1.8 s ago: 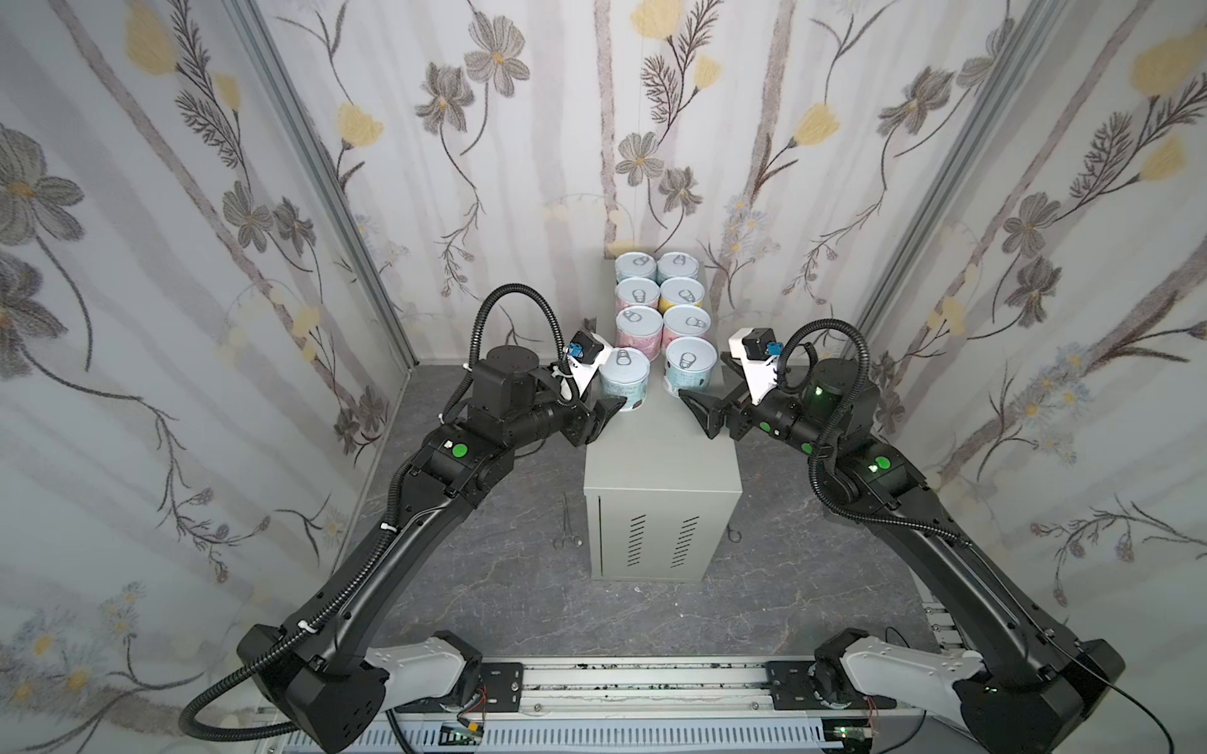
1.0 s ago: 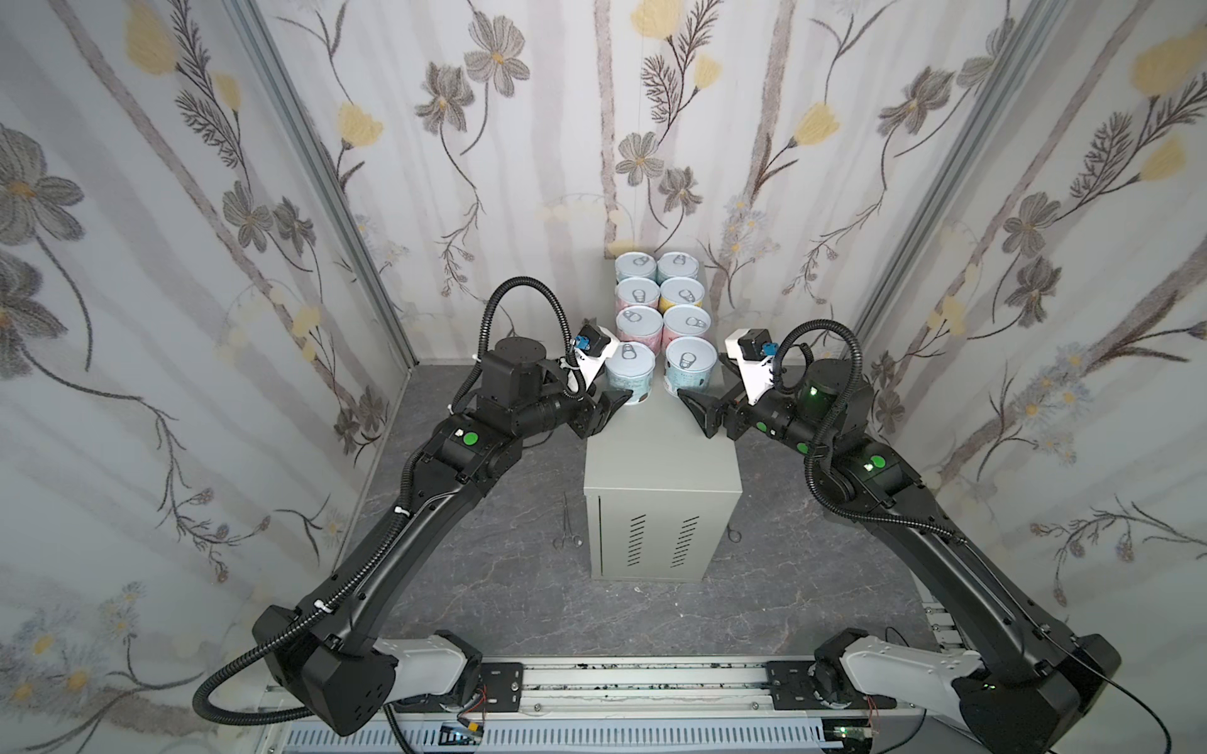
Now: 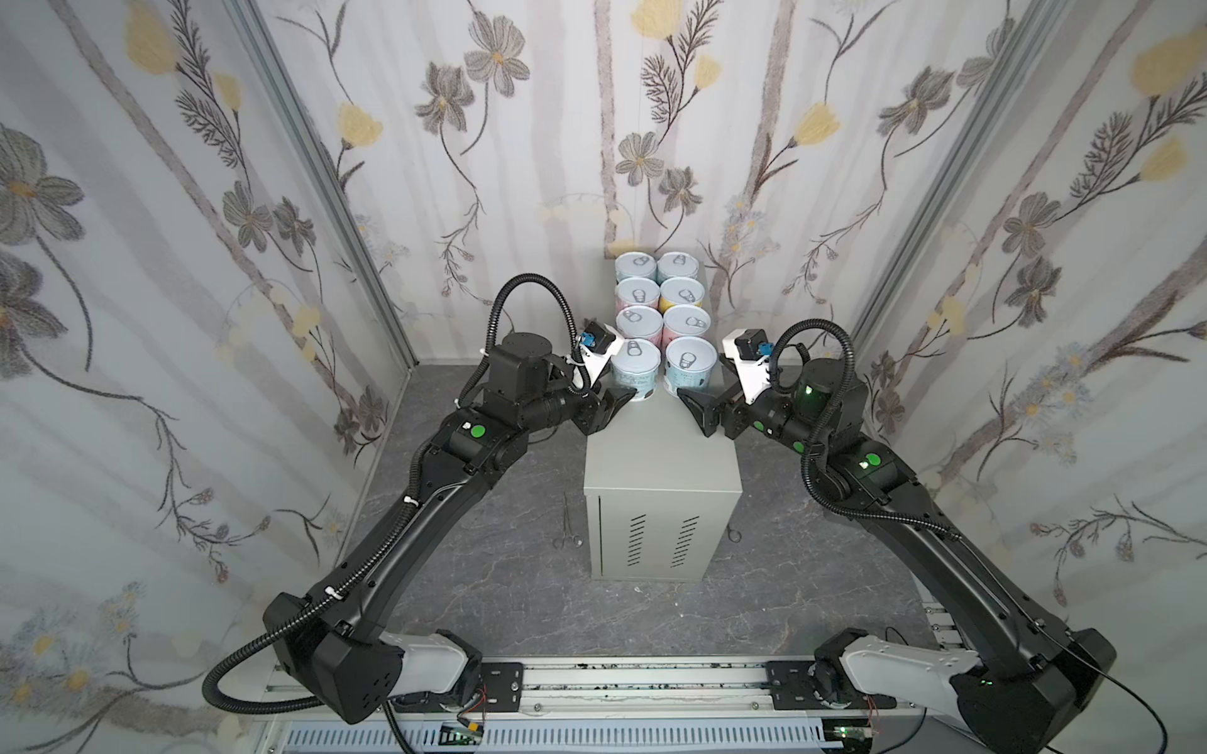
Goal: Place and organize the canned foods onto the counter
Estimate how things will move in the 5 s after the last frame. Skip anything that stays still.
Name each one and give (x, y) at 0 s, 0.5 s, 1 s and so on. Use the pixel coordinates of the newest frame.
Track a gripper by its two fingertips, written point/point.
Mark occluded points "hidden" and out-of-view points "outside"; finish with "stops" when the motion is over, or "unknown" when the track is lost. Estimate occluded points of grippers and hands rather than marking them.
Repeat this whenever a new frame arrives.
robot's left gripper: (616, 368)/(636, 391) (619, 370)/(638, 392) (621, 369)/(639, 390) (622, 367)/(640, 388) (622, 366)/(640, 387) (621, 365)/(640, 386) (616, 361)/(636, 383) (610, 357)/(634, 383) (558, 337)/(608, 375) (489, 314)/(545, 338) (480, 320)/(531, 336)
robot's right gripper: (678, 391)/(718, 358) (679, 390)/(718, 358) (677, 388)/(717, 356) (677, 388)/(717, 356) (676, 389)/(715, 357) (676, 390)/(715, 358) (686, 390)/(729, 356) (744, 370)/(803, 345) (815, 364)/(879, 370) (829, 384)/(878, 402) (815, 396)/(858, 414)

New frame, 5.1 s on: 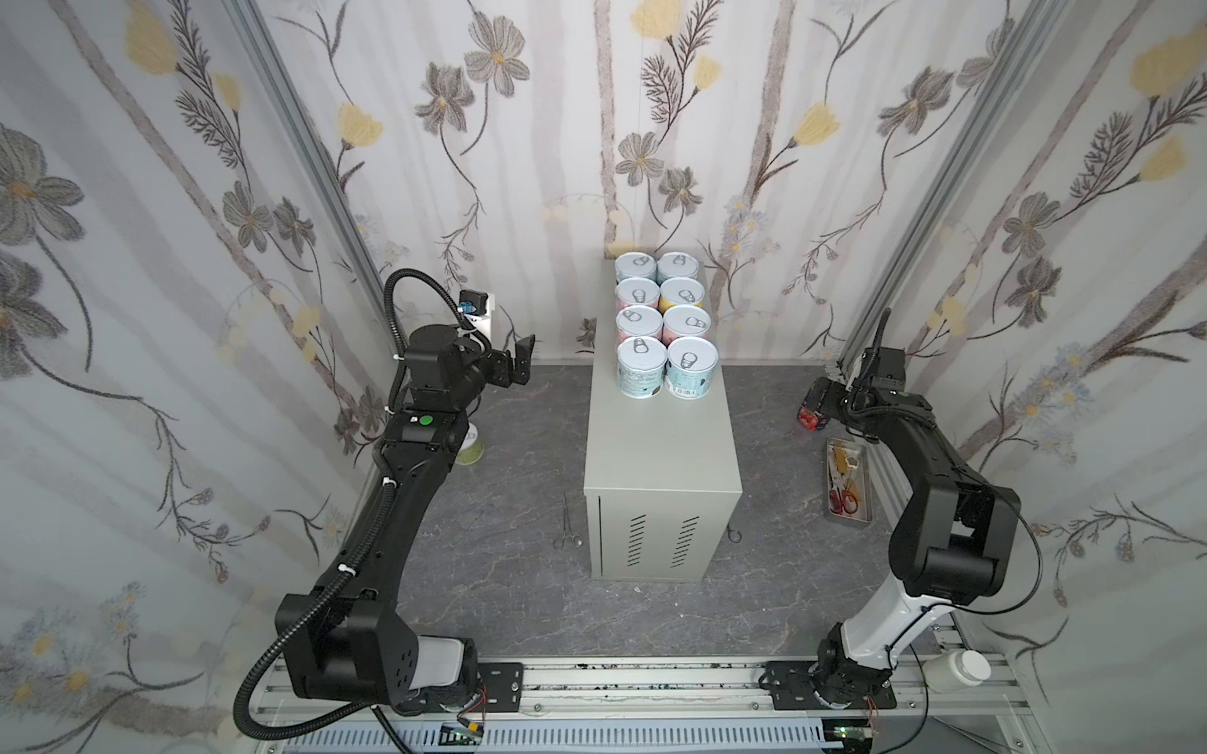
large dark blue tomato can: (817, 405) (817, 405) (814, 405) (812, 403) (810, 399) (807, 398) (805, 402) (820, 354) (828, 329) (801, 344) (743, 378)
robot's left gripper: (482, 322)/(532, 338) (491, 321)/(537, 335) (504, 312)/(547, 326) (518, 319)/(556, 330) (523, 317)/(560, 329) (526, 316)/(562, 327) (522, 305)/(561, 318) (499, 308)/(545, 326) (480, 329)/(530, 350) (474, 362)/(526, 382) (475, 371)/(528, 391)
robot's right gripper: (813, 396)/(856, 413) (805, 395)/(846, 412) (800, 392)/(838, 406) (802, 393)/(834, 405) (798, 382)/(833, 394) (799, 378)/(827, 388) (796, 383)/(825, 392) (810, 336)/(845, 341) (815, 299)/(857, 301) (794, 325)/(837, 321) (717, 379)/(754, 359)

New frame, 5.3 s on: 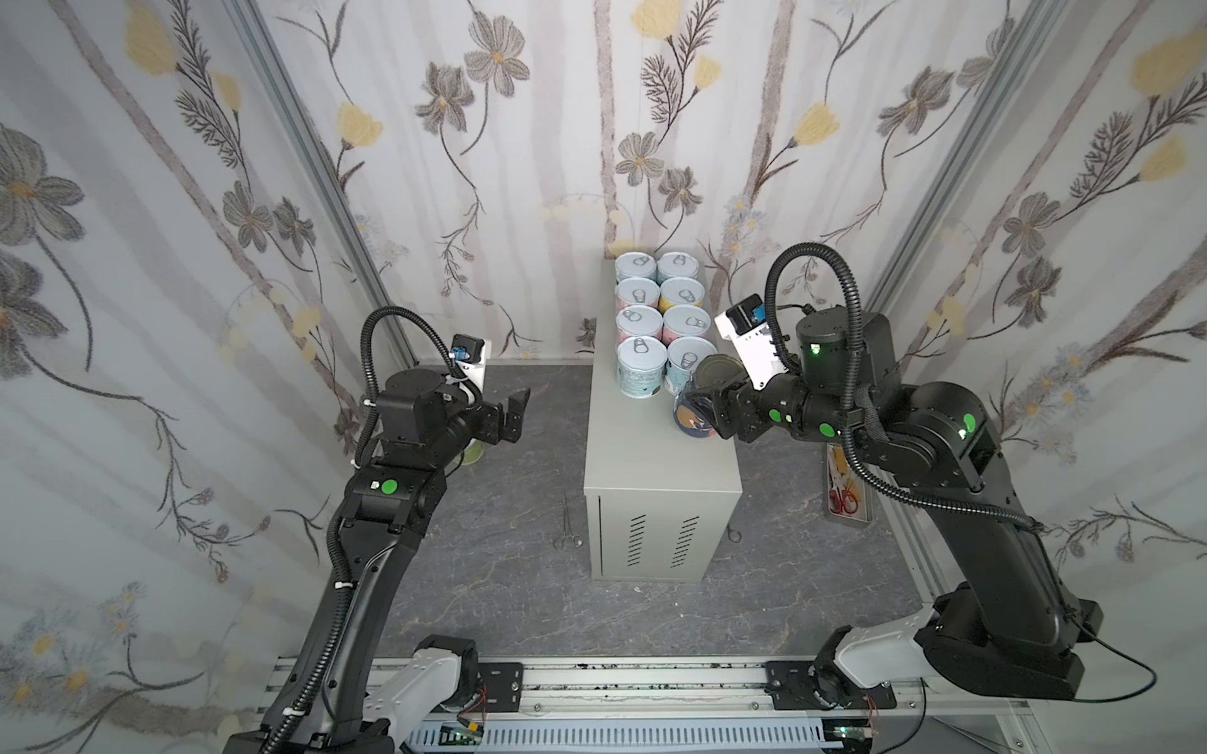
robot's right gripper: (691, 393)/(728, 369) (682, 396)/(718, 371) (680, 393)/(717, 368) (676, 391)/(712, 366) (674, 391)/(712, 365) (671, 394)/(716, 364) (693, 427)/(743, 389) (681, 440)/(728, 408) (670, 428)/(716, 399) (668, 418)/(709, 394) (675, 408)/(713, 389)

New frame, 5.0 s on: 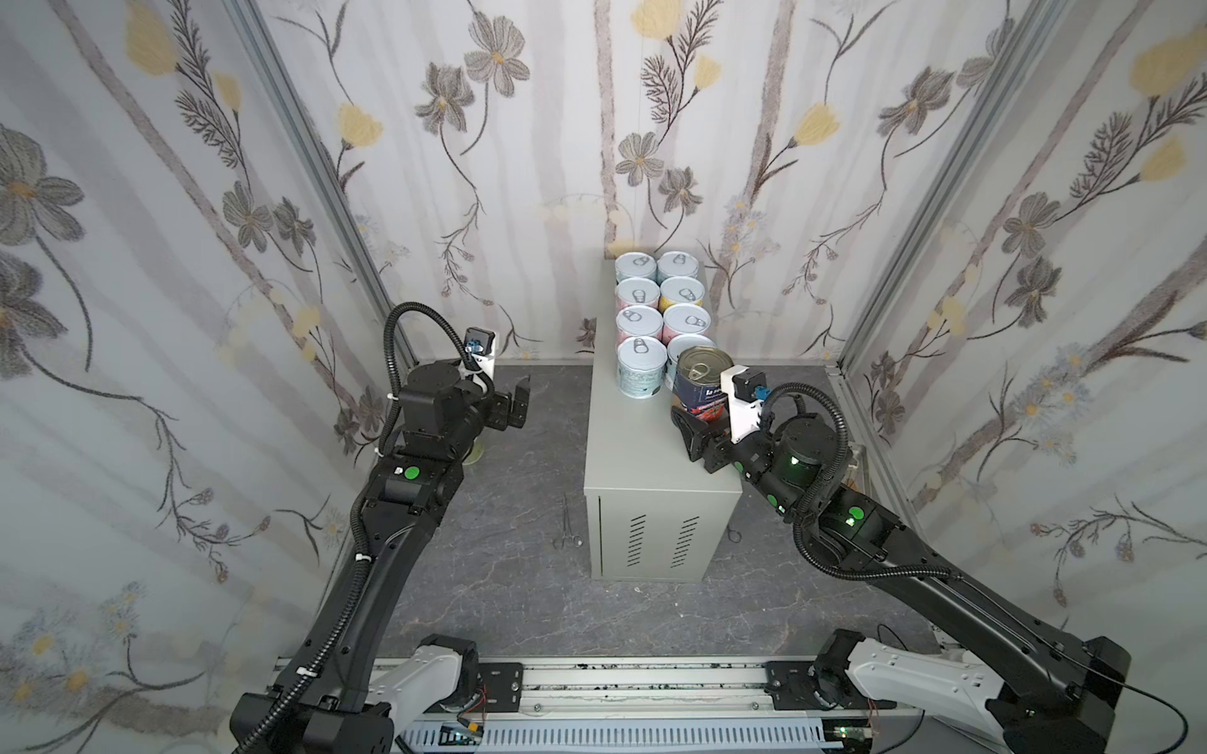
robot's left gripper: (474, 358)/(528, 378) (474, 356)/(528, 376) (475, 355)/(529, 375) (475, 355)/(529, 374) (474, 355)/(529, 374) (475, 355)/(529, 374) (476, 355)/(530, 375) (478, 363)/(532, 379) (462, 398)/(513, 399) (446, 416)/(494, 407) (441, 435)/(484, 423)
robot's right gripper: (675, 408)/(713, 389) (674, 406)/(711, 387) (675, 405)/(711, 387) (675, 406)/(711, 387) (675, 406)/(711, 387) (674, 408)/(710, 388) (672, 409)/(708, 388) (668, 412)/(712, 387) (681, 422)/(730, 394) (709, 438)/(761, 410) (742, 445)/(796, 422)

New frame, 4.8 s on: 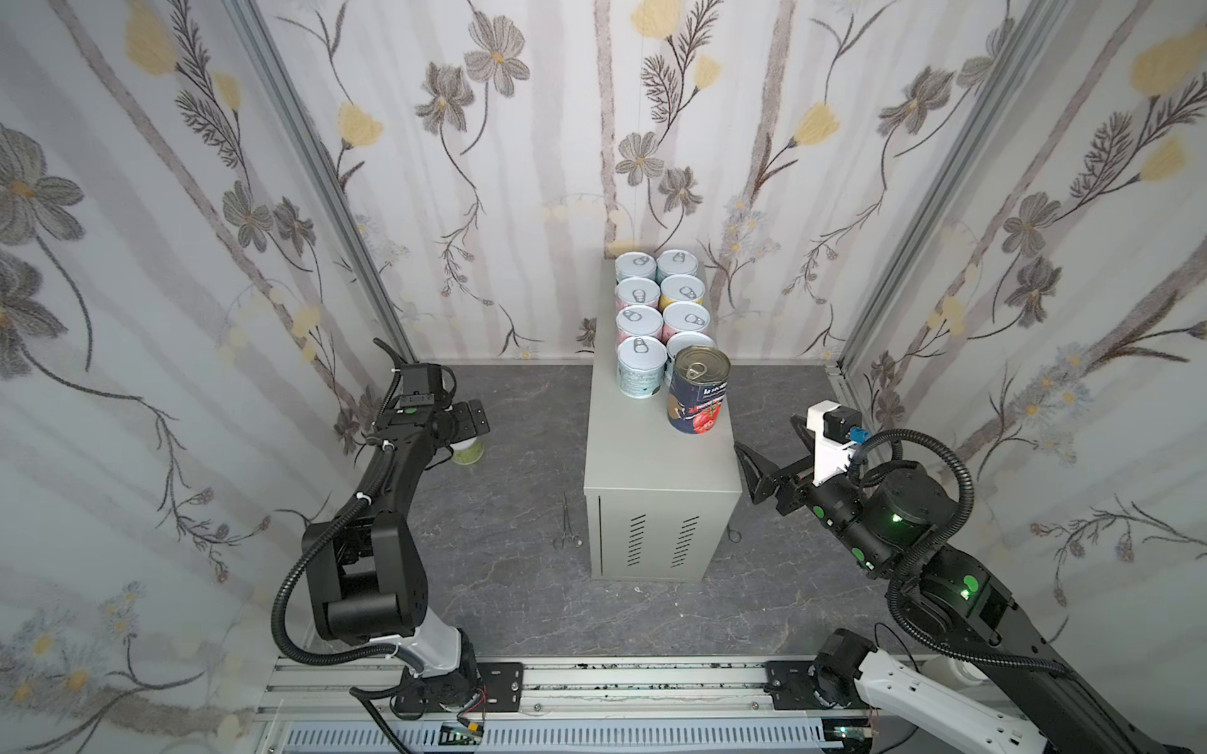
lime green can: (464, 443) (464, 443) (464, 443) (464, 443) (464, 443) (464, 443) (464, 443) (466, 439) (467, 429) (466, 413) (497, 408)
robot's left gripper: (439, 431)/(483, 419) (439, 428)/(481, 417) (441, 439)/(482, 431) (448, 447)/(483, 440) (451, 450)/(483, 443) (454, 449)/(483, 444) (453, 449)/(482, 444) (456, 448)/(486, 444) (461, 428)/(494, 424) (456, 417)/(494, 414) (490, 411)/(529, 415)
robot's right gripper: (735, 444)/(788, 419) (741, 448)/(794, 427) (728, 439)/(781, 418) (716, 436)/(769, 414) (712, 434)/(764, 411) (713, 435)/(765, 411) (715, 436)/(767, 413) (713, 436)/(764, 412) (698, 431)/(746, 399) (694, 438)/(738, 401) (713, 441)/(758, 400)

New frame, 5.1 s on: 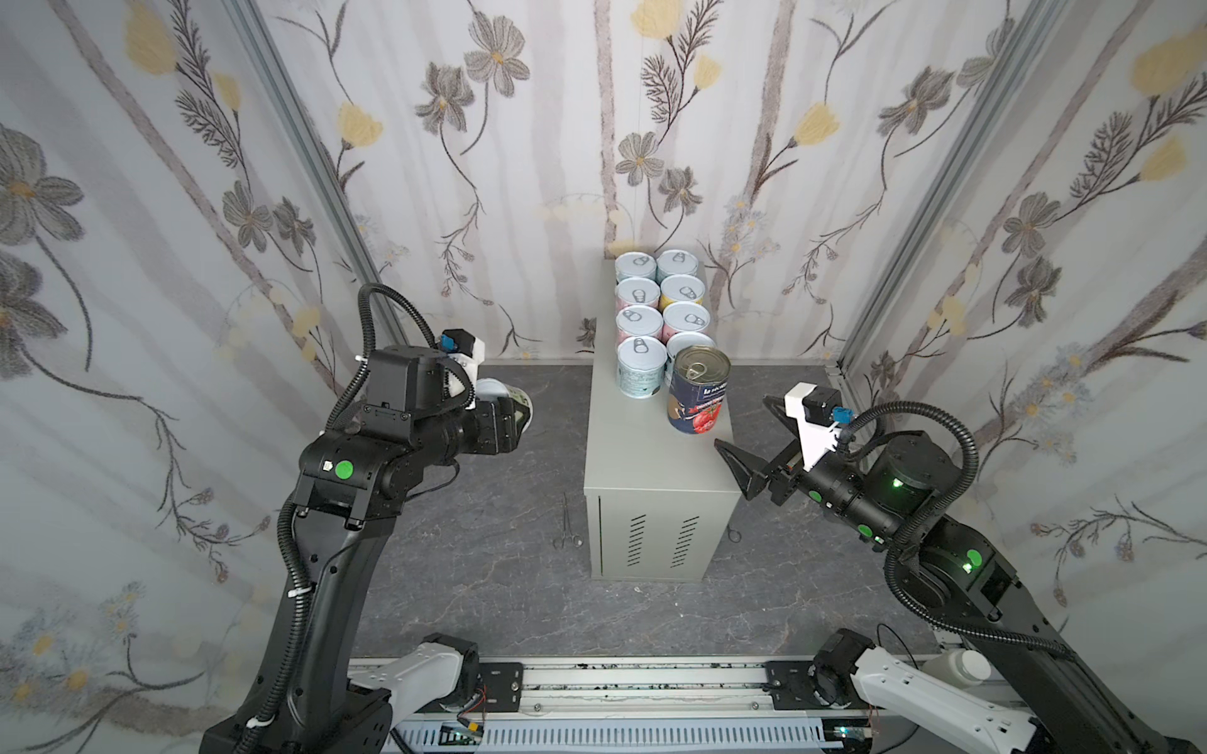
lime green can: (502, 407) (551, 411) (589, 411) (613, 405) (626, 403) (636, 405) stops
robot's left gripper: (492, 408)/(532, 412) (529, 411)/(568, 420) (587, 414)/(624, 429) (607, 405)/(645, 421) (620, 399)/(658, 415) (626, 400)/(665, 418) (626, 408)/(665, 428) (622, 404)/(667, 427) (579, 395)/(633, 427) (569, 410)/(614, 453) (589, 397)/(630, 439)
robot's right gripper: (717, 441)/(763, 400) (736, 449)/(785, 410) (739, 459)/(787, 422) (746, 467)/(794, 431) (740, 469)/(788, 434) (740, 469)/(789, 433) (741, 470)/(790, 434) (740, 470)/(788, 434) (725, 467)/(771, 429) (701, 453)/(743, 410) (697, 437)/(743, 400)

